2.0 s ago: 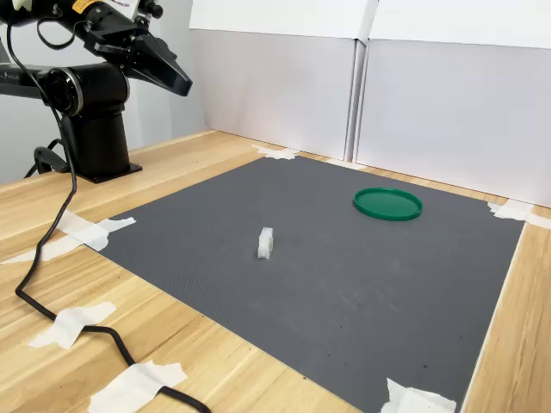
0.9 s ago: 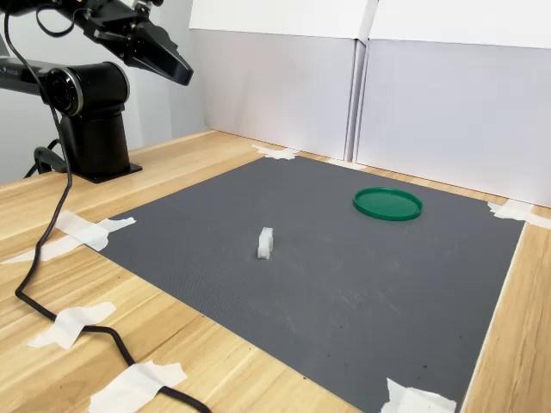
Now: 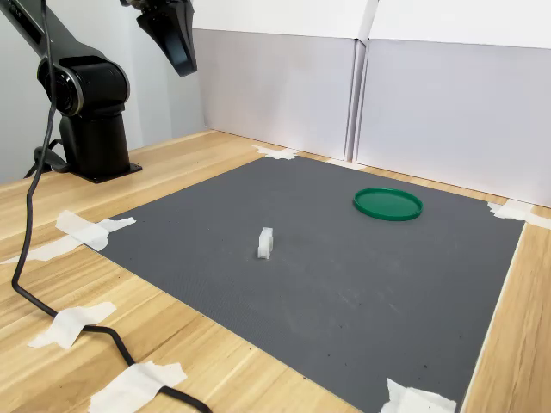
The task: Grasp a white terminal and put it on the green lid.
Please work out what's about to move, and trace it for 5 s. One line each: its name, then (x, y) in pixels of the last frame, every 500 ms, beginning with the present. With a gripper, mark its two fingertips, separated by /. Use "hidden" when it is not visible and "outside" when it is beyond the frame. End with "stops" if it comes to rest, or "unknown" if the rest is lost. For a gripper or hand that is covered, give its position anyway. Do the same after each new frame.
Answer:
black robot gripper: (184, 73)/(191, 71) (191, 61)/(206, 58) (211, 59)/(225, 56) (229, 128)/(240, 115) (252, 178)/(258, 159) (265, 208)/(269, 186) (250, 214)/(256, 190) (236, 220)/(244, 194) (245, 227)/(252, 202) (254, 235)/(259, 210) (258, 243)/(262, 220)

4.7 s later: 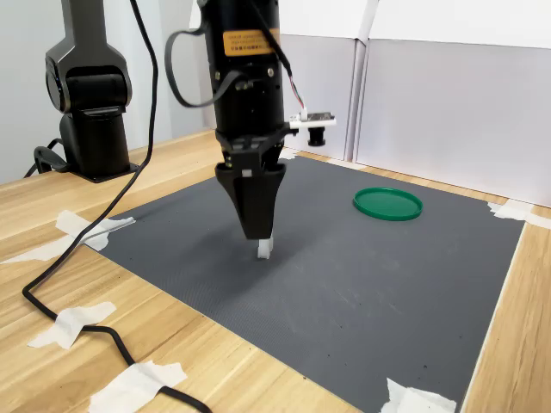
white terminal block: (265, 244) hidden hidden hidden hidden hidden (383, 111) (397, 173) (383, 192) stops
black robot gripper: (257, 237)/(262, 213) (258, 246)/(262, 223) (258, 255)/(262, 234) (267, 250)/(270, 231) (310, 186)/(304, 173) (352, 122)/(339, 116) (390, 118)/(372, 113) (403, 180)/(384, 171) (389, 200)/(371, 190) (404, 169)/(379, 162) outside

